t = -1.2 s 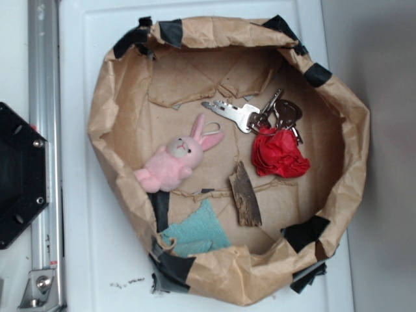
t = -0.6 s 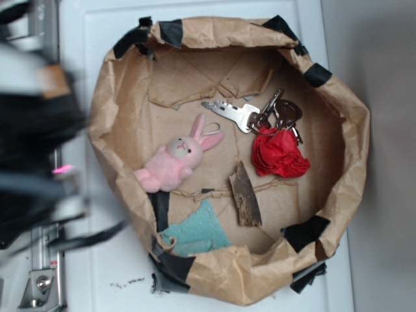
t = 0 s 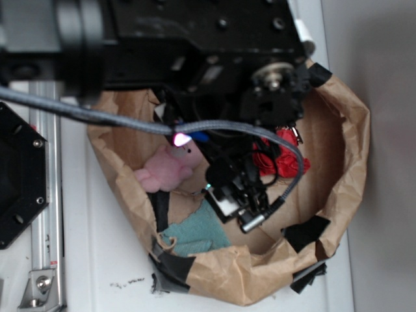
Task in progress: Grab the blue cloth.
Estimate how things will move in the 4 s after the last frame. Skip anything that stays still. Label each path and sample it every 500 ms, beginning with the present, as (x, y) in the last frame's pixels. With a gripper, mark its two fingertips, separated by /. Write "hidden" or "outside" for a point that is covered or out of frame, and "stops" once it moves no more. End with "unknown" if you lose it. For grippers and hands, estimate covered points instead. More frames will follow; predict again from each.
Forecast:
blue cloth: (196, 233) (196, 233) (196, 233) (195, 236) (195, 239) (199, 240) (205, 240) (211, 235) (226, 216)
pink plush bunny: (176, 161) (176, 161) hidden hidden (188, 153) stops
black robot gripper: (250, 104)/(185, 127) (245, 180)/(187, 193) (224, 192)/(176, 201) (224, 203)/(178, 211) (224, 213)/(181, 220) (219, 223)/(183, 228) (209, 231)/(185, 234) (204, 227)/(191, 231) (209, 211)/(195, 216)

